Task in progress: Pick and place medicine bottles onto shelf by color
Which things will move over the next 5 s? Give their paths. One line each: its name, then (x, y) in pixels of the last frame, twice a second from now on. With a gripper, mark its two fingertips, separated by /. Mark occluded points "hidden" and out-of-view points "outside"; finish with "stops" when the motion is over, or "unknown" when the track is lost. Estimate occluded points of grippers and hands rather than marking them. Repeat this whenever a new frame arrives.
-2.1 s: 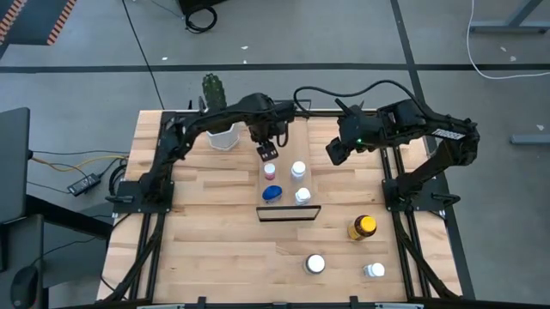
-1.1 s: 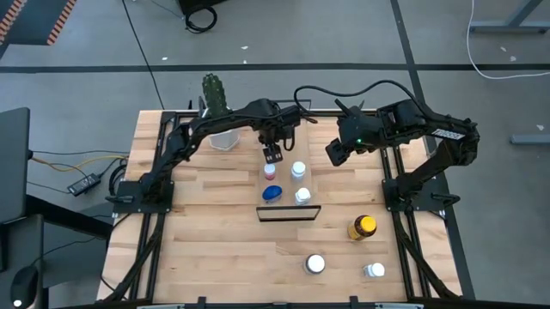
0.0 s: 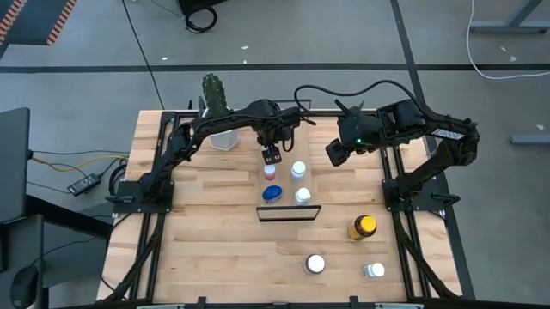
brown bottle with yellow cap: (362, 227) (362, 227) (362, 227) (362, 227) (362, 227) (362, 227) (362, 227) (362, 227) (361, 227) (358, 217) (345, 187)
robot's left gripper: (266, 143)/(269, 155) (266, 140)/(270, 154) (266, 129)/(272, 143) (264, 135)/(272, 149) (263, 166)/(271, 181) (262, 180)/(270, 195) (261, 175)/(271, 190) (258, 174)/(268, 189) (258, 174)/(268, 189) (258, 171)/(267, 187) (256, 163)/(264, 178)
robot's right gripper: (329, 150)/(344, 142) (329, 151)/(344, 143) (330, 161)/(344, 151) (345, 204)/(354, 188) (373, 226)/(381, 209) (371, 234)/(379, 215) (364, 232)/(374, 211) (363, 234)/(373, 215) (364, 232)/(372, 218) (364, 224)/(370, 213) (348, 185)/(356, 175)

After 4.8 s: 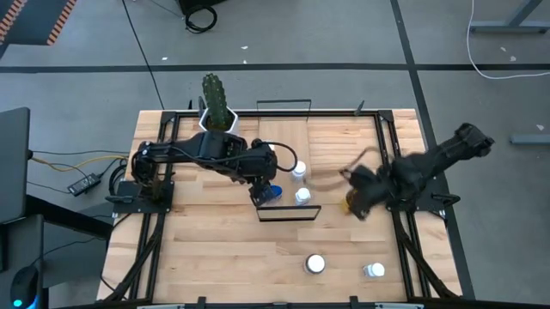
brown bottle with yellow cap: (353, 202) hidden (302, 148) (300, 148) stops
robot's left gripper: (257, 168)/(266, 184) (249, 146)/(258, 162) (239, 125)/(248, 140) (239, 122)/(247, 137) (239, 122)/(248, 137) (239, 122)/(248, 137) (240, 125)/(249, 140) (242, 142)/(252, 157) (245, 160)/(255, 175) (265, 192)/(276, 207) (269, 207)/(279, 223)
robot's right gripper: (356, 202)/(364, 192) (332, 163)/(340, 154) (303, 141)/(311, 132) (296, 145)/(304, 136) (294, 145)/(302, 137) (293, 144)/(304, 134) (300, 144)/(313, 131) (301, 179)/(310, 162) (326, 220)/(336, 200) (369, 264)/(380, 247) (382, 277)/(384, 256)

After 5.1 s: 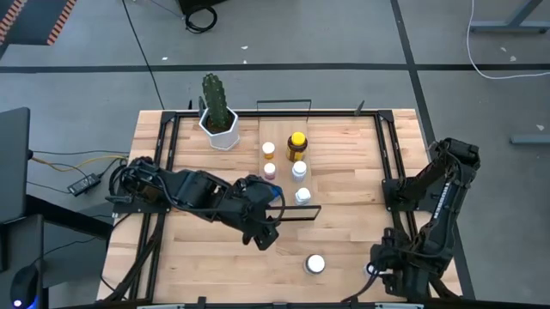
small white bottle: (374, 270) (374, 270) (374, 270) (374, 270) (374, 270) (373, 269) (366, 252) (348, 206) (325, 143) hidden hidden
robot's left gripper: (269, 207)/(280, 223) (270, 207)/(280, 223) (270, 207)/(280, 223) (270, 207)/(280, 223) (269, 207)/(280, 223) (269, 207)/(280, 223) (268, 204)/(278, 221) (264, 178)/(274, 193) (254, 147)/(264, 162) (249, 126)/(258, 141) (247, 119)/(258, 133)
robot's right gripper: (379, 276)/(380, 254) (377, 278)/(372, 256) (378, 280)/(374, 258) (379, 277)/(375, 256) (378, 279)/(374, 259) (377, 275)/(375, 262) (371, 261)/(372, 249) (351, 208)/(355, 198) (325, 140)/(331, 131) (305, 118)/(311, 110) (296, 124)/(301, 116)

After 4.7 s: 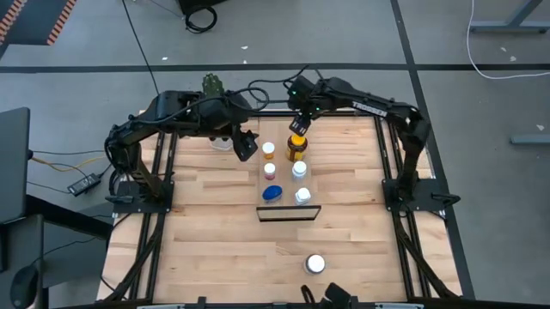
robot's right gripper: (300, 122)/(305, 114) (294, 123)/(300, 116) (293, 124)/(300, 118) (294, 129)/(300, 123) (294, 125)/(301, 119) (291, 125)/(299, 117) (302, 127)/(311, 119) (304, 149)/(313, 141) (307, 161)/(314, 153) (302, 159)/(308, 153) (301, 152)/(307, 147)

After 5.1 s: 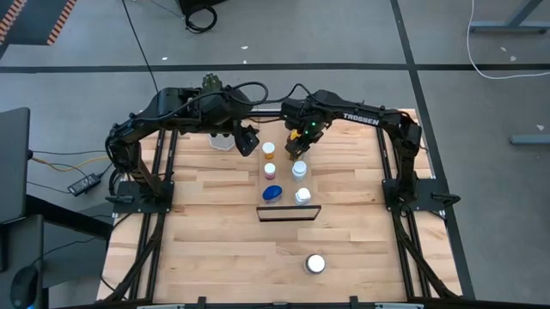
robot's left gripper: (247, 117)/(258, 131) (247, 117)/(258, 131) (254, 124)/(262, 139) (271, 150)/(276, 167) (272, 171)/(279, 188) (288, 198)/(294, 216) (303, 220)/(308, 240) (319, 242)/(321, 262) (322, 253)/(321, 276) (320, 252)/(319, 279) (319, 254)/(319, 280)
robot's right gripper: (302, 150)/(308, 145) (311, 152)/(317, 147) (324, 165)/(330, 159) (340, 207)/(343, 198) (353, 229)/(356, 219) (366, 246)/(369, 235) (381, 260)/(384, 249) (388, 265)/(391, 255) (388, 266)/(390, 255) (382, 264)/(385, 254) (380, 264)/(383, 254)

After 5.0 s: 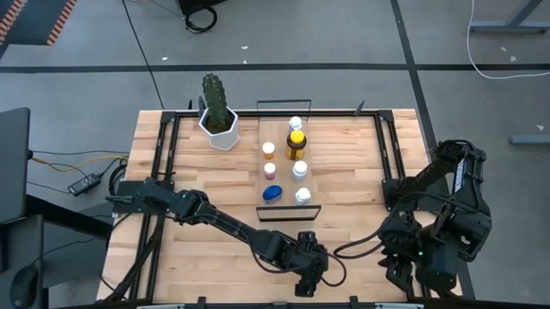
dark bottle with wide white cap: hidden hidden hidden hidden hidden (289, 210) (284, 192) (278, 173) (277, 176) (278, 197) (279, 230)
robot's left gripper: (319, 254)/(319, 280) (317, 252)/(317, 277) (317, 254)/(318, 274) (315, 254)/(319, 270) (303, 234)/(307, 251) (286, 189)/(290, 206) (275, 154)/(282, 169) (274, 159)/(281, 174) (275, 165)/(281, 181) (278, 190)/(284, 206) (277, 223)/(282, 240)
robot's right gripper: (380, 264)/(383, 254) (380, 264)/(383, 254) (379, 263)/(382, 253) (378, 262)/(381, 252) (375, 259)/(378, 249) (367, 250)/(370, 240) (357, 236)/(361, 227) (357, 235)/(362, 225) (367, 248)/(371, 238) (362, 288)/(365, 279) (354, 300)/(353, 289)

